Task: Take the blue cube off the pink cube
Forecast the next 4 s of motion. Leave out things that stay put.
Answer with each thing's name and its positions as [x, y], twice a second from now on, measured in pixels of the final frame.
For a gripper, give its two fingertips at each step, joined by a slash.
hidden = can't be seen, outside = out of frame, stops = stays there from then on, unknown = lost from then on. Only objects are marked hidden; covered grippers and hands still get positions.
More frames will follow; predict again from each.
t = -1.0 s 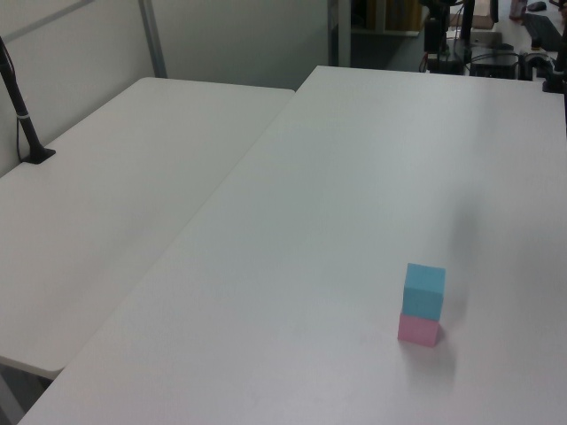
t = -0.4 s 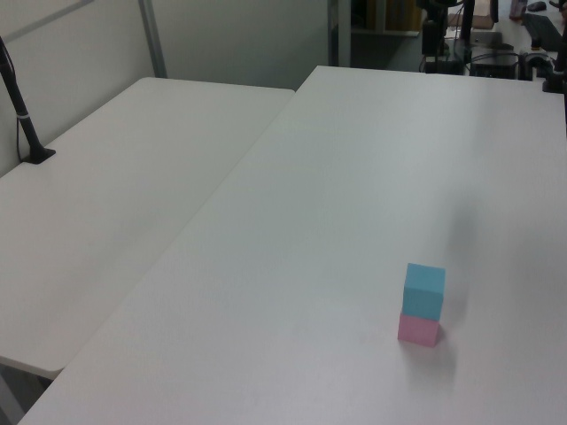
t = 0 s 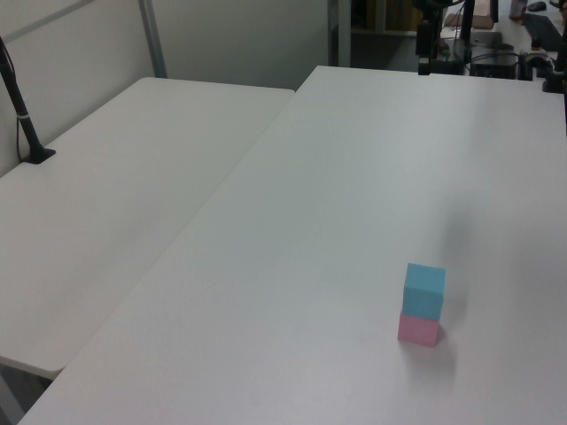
blue cube: [423, 291] [423, 291] [423, 291] [423, 291] [382, 219] [353, 198] [343, 213] [344, 220] [344, 220]
gripper: [433, 60]/[426, 76] [420, 149]/[414, 176] [415, 253]/[413, 291] [431, 281]/[432, 308] [389, 206]/[386, 224] [359, 183]/[355, 198] [350, 205]/[346, 221] [348, 192]/[339, 216] [394, 105]/[379, 129]

